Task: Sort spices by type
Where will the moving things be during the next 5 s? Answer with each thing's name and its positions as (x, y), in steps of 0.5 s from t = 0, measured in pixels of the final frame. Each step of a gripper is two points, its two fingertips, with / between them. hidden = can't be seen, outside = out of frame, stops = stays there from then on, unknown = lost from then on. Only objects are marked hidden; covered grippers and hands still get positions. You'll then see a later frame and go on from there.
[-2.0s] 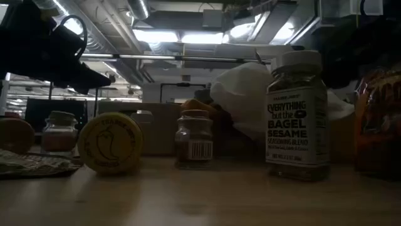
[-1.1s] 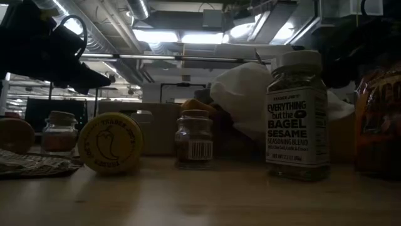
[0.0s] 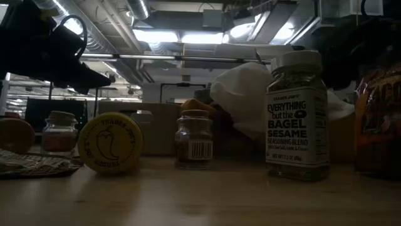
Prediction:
robot's right gripper: (318, 69)/(311, 75) (319, 67)/(312, 75) (311, 69)/(308, 80) (309, 37)/(308, 53) (306, 26)/(308, 40) (296, 34)/(306, 43) (290, 55)/(303, 61) (280, 92)/(292, 97) (280, 101)/(292, 104) (284, 106)/(296, 109) (284, 107)/(296, 110)

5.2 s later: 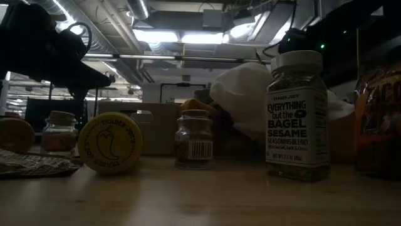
robot's left gripper: (109, 85)/(108, 82) (109, 85)/(108, 82) (109, 85)/(108, 82) (109, 85)/(108, 82) (109, 85)/(108, 82) (109, 85)/(108, 82) (109, 85)/(108, 83) (111, 77)/(110, 75) (103, 38)/(102, 35) (90, 27)/(87, 24) (80, 65)/(78, 62)
robot's right gripper: (284, 116)/(296, 118) (279, 124)/(288, 125) (274, 111)/(282, 113) (254, 81)/(262, 84) (241, 99)/(249, 102) (237, 115)/(245, 117) (236, 118)/(246, 120) (234, 114)/(245, 116) (233, 87)/(244, 91) (246, 72)/(256, 75) (250, 46)/(258, 51)

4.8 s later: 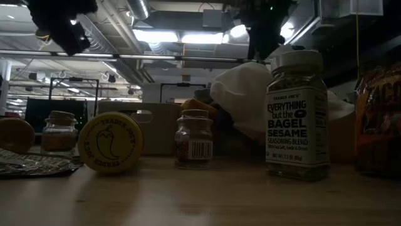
small cork-topped glass spice jar: (60, 134) (60, 134) (60, 134) (60, 134) (60, 134) (62, 127) (69, 96) (76, 65) (133, 66) (143, 107) (141, 122)
robot's left gripper: (80, 53)/(78, 50) (77, 80)/(75, 75) (71, 96)/(69, 84) (55, 107)/(47, 91) (61, 124)/(55, 114) (64, 139)/(58, 135) (64, 132)/(61, 127) (69, 75)/(64, 60) (148, 68)/(148, 57) (148, 113)/(151, 109) (141, 136)/(141, 136)
robot's right gripper: (250, 57)/(258, 61) (250, 35)/(256, 42) (262, 27)/(264, 34) (269, 21)/(271, 27) (269, 20)/(271, 26) (269, 20)/(271, 26) (285, 30)/(287, 31) (294, 33)/(294, 31) (273, 19)/(274, 26) (257, 14)/(257, 27) (244, 22)/(242, 36)

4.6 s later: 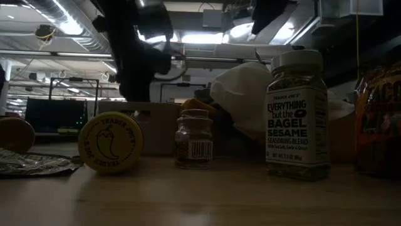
small cork-topped glass spice jar: (142, 117) (141, 123) (140, 129) (140, 130) hidden hidden hidden hidden hidden hidden hidden
small glass spice jar with barcode: (194, 140) (194, 140) (194, 140) (194, 140) (194, 140) (194, 140) (194, 140) (193, 139) (171, 96) (149, 54) hidden
robot's left gripper: (146, 120)/(148, 117) (143, 136)/(143, 136) (143, 126)/(144, 123) (147, 83)/(150, 75) (133, 32)/(135, 16) (124, 12)/outside (115, 1)/outside outside outside outside outside
robot's right gripper: (256, 17)/(255, 30) (243, 23)/(241, 38) (234, 12)/(231, 30) (210, 7)/(206, 30) (194, 36)/(181, 57) (191, 98)/(181, 99) (194, 122)/(184, 119) (193, 135)/(185, 131) (161, 67)/(159, 75) (150, 54)/(153, 60) (157, 99)/(160, 101)

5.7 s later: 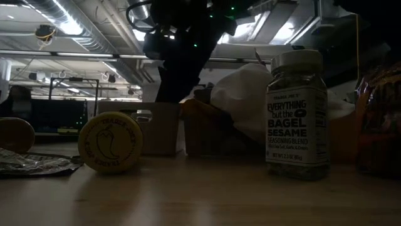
robot's left gripper: outside outside (117, 34)/(125, 27) (118, 59)/(128, 56) (120, 85)/(130, 85) (126, 97)/(136, 96) (125, 101)/(136, 101) (124, 103)/(134, 103) (123, 109)/(134, 109) (126, 120)/(136, 121) (124, 115)/(131, 116)
robot's right gripper: (155, 110)/(159, 111) (157, 94)/(161, 97) (171, 39)/(173, 47) (212, 16)/(210, 24) outside/(237, 4) outside outside outside outside outside outside

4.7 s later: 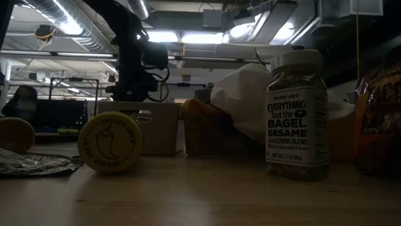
slim dark spice bottle: hidden (126, 108) (159, 79) (171, 108) hidden hidden hidden hidden hidden hidden hidden
robot's left gripper: (126, 120)/(134, 121) (124, 103)/(131, 104) (155, 77)/(163, 75) (169, 106)/(177, 106) (165, 122)/(173, 123) (166, 115)/(175, 117) (169, 83)/(180, 82) (174, 54)/(184, 49) (160, 45)/(169, 33) (155, 56)/(161, 42) (153, 50)/(160, 35)
robot's right gripper: outside outside (300, 47)/(296, 48) (288, 59)/(286, 59) (284, 56)/(282, 57) (283, 54)/(279, 55) (283, 52)/(275, 52) (278, 44)/(267, 46) (266, 53)/(256, 55) (265, 80)/(253, 81) (263, 86)/(256, 86)

